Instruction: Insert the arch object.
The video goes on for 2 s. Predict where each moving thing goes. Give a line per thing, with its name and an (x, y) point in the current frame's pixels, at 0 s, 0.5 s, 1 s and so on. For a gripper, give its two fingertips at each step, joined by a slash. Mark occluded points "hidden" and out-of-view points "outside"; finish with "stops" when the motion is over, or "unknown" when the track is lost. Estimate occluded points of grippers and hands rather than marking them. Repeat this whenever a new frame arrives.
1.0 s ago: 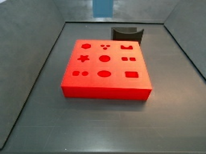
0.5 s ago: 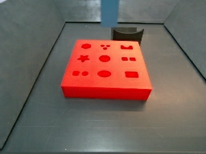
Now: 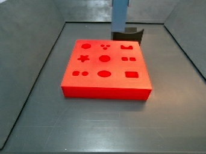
blue arch block: (119, 14) (127, 20) (134, 27) (134, 31) (132, 33)
robot gripper: (112, 6)/(128, 6) (119, 17)/(135, 17) (128, 24)/(143, 24) (128, 27)/(143, 28) (125, 29)/(140, 30)

